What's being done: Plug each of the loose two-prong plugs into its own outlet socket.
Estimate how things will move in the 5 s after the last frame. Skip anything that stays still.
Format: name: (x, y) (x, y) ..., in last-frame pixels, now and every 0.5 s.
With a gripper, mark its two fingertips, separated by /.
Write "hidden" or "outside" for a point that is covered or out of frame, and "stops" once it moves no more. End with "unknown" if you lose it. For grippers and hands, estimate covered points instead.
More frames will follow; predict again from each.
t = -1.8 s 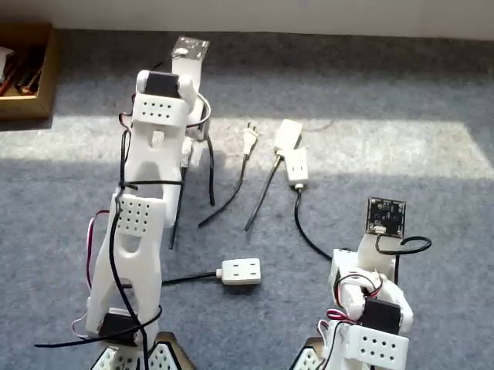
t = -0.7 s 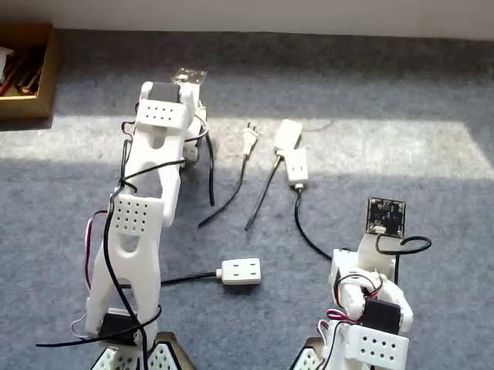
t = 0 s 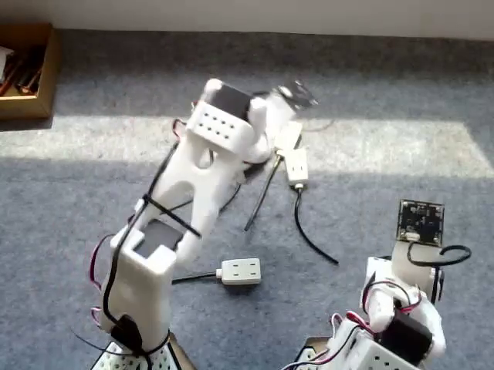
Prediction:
white two-prong plug with black cord: (244, 170) (289, 266) (304, 274) (304, 275) (300, 276) (296, 276) stops
left gripper: (239, 163)/(250, 174) (284, 257)/(286, 273) (281, 252)/(283, 274) (214, 241)/(219, 259) (130, 228)/(140, 241) (46, 216)/(61, 223) (30, 214)/(45, 220) (31, 215)/(46, 221) (32, 216)/(47, 221) stops
right gripper: (397, 274)/(412, 277) (437, 281)/(452, 288) (437, 281)/(452, 288) (398, 282)/(412, 281) (348, 284)/(362, 271) (299, 286)/(312, 262) (291, 286)/(304, 255) (292, 286)/(307, 250) (293, 285)/(309, 245) (293, 283)/(305, 254) (293, 280)/(299, 266)

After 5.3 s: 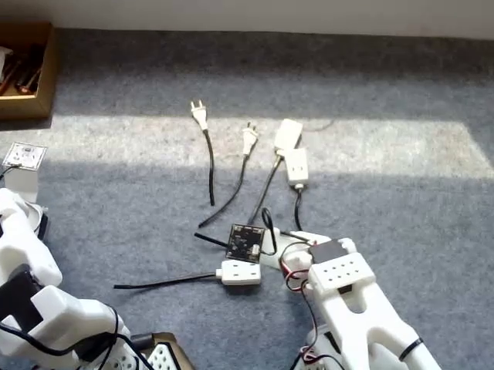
white two-prong plug with black cord: (296, 272) (298, 271) (289, 246) (259, 190) (232, 144) (213, 138) (211, 153) (198, 193) (216, 194) (256, 192) (273, 191)
left gripper: (28, 220)/(42, 225) (28, 220)/(43, 225) (33, 192)/(55, 193) (43, 119)/(81, 114) (60, 82)/(111, 75) (106, 184)/(155, 197) (112, 171)/(196, 203) (120, 156)/(202, 195) (145, 146)/(216, 192) (144, 147)/(217, 185) (111, 150)/(186, 170)
right gripper: (293, 279)/(299, 265) (295, 278)/(302, 264) (284, 252)/(294, 240) (255, 195)/(267, 188) (227, 149)/(242, 144) (207, 142)/(224, 136) (205, 157)/(221, 151) (193, 198)/(209, 191) (209, 199)/(225, 192) (248, 196)/(264, 190) (266, 194)/(282, 189)

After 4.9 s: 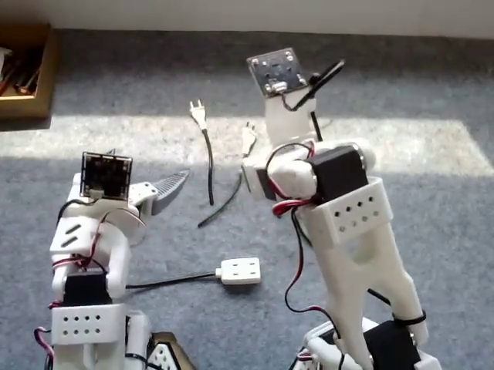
white two-prong plug with black cord: (276, 185) (262, 214) (247, 244) (245, 251) (246, 253) (248, 255) (251, 258) (252, 259) (251, 254) (249, 245) (245, 230)
white outlet socket with black cord: (239, 272) (239, 272) (239, 272) (239, 272) (239, 272) (239, 272) (240, 270) (240, 268) (239, 265) (239, 260) (237, 250)
left gripper: (114, 149)/(189, 170) (98, 157)/(173, 168) (83, 165)/(158, 166) (80, 167)/(154, 167) (80, 168)/(154, 169) (80, 168)/(154, 171) (81, 168)/(154, 171) (77, 168)/(151, 171) (86, 176)/(167, 191) (136, 199)/(202, 232) (205, 224)/(216, 266)
right gripper: (269, 188)/(285, 183) (256, 219)/(268, 211) (243, 250)/(252, 238) (241, 258)/(249, 245) (242, 260)/(251, 247) (244, 262)/(252, 249) (247, 265)/(256, 252) (249, 266)/(258, 253) (265, 222)/(293, 199) (310, 182)/(363, 156) (355, 240)/(403, 239)

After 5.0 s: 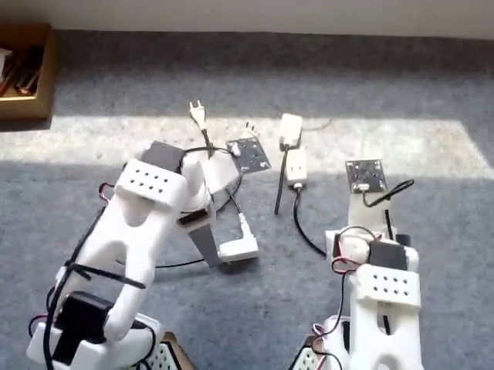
white two-prong plug with black cord: (245, 230) (245, 231) (251, 230) (256, 235) (186, 143) hidden hidden hidden hidden hidden hidden
white outlet socket with black cord: (237, 250) (237, 249) (243, 247) (251, 252) (186, 160) hidden hidden (2, 180) stops
left gripper: (205, 224)/(216, 266) (221, 232)/(227, 265) (235, 233)/(240, 262) (243, 238)/(247, 267) (175, 150)/(187, 175) (32, 170)/(37, 171) (0, 179)/(38, 183) (127, 125)/(182, 134) (193, 126)/(248, 147) (236, 144)/(287, 179) (279, 162)/(326, 211)
right gripper: (355, 240)/(403, 239) (365, 240)/(414, 242) (369, 240)/(418, 244) (369, 242)/(418, 245) (364, 241)/(413, 243) (362, 242)/(412, 244) (364, 244)/(414, 247) (383, 246)/(431, 260) (399, 251)/(446, 271) (414, 257)/(461, 282) (429, 262)/(476, 293)

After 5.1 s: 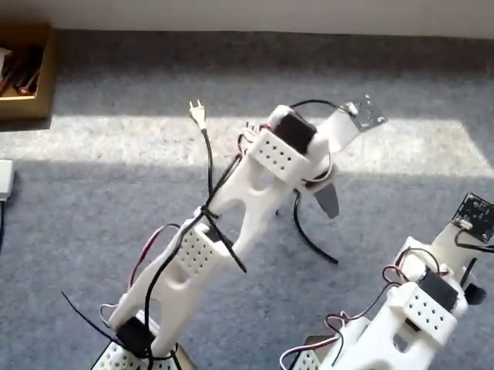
white outlet socket with curved black cord: (296, 168) (291, 162) (287, 157) hidden hidden hidden (283, 160) (283, 160) (282, 160) (274, 168) (230, 199)
white outlet socket with short black cord: (290, 130) hidden hidden hidden hidden (286, 120) (286, 121) (286, 122) stops
left gripper: (287, 166)/(334, 217) (280, 158)/(323, 196) (273, 150)/(311, 174) (227, 170)/(261, 186) (171, 198)/(201, 207) (115, 226)/(142, 228) (105, 232)/(131, 233) stops
right gripper: (432, 264)/(479, 295) (429, 254)/(477, 280) (425, 245)/(475, 265) (381, 225)/(429, 235) (326, 203)/(371, 201) (272, 180)/(314, 166) (267, 166)/(304, 153) (268, 161)/(302, 151) (267, 165)/(296, 155) (261, 173)/(288, 163) (222, 211)/(242, 190)

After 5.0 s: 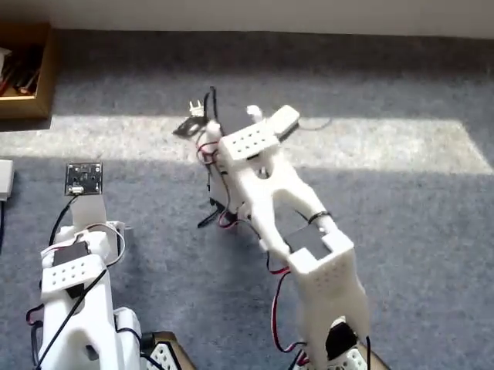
white outlet socket with curved black cord: (230, 199) (239, 260) (242, 289) (237, 272) (228, 270) (228, 262) (230, 257) stops
left gripper: (106, 233)/(132, 234) (106, 234)/(132, 236) (106, 234)/(132, 237) (107, 231)/(132, 235) (106, 230)/(130, 233) (105, 229)/(130, 232) (69, 226)/(92, 227) (8, 221)/(30, 218) outside outside outside
right gripper: (222, 211)/(242, 190) (232, 273)/(247, 250) (237, 302)/(248, 277) (233, 285)/(243, 259) (224, 283)/(234, 257) (221, 275)/(240, 230) (217, 242)/(242, 196) (208, 195)/(234, 169) (209, 179)/(233, 161) (213, 171)/(235, 160) (205, 159)/(227, 150)

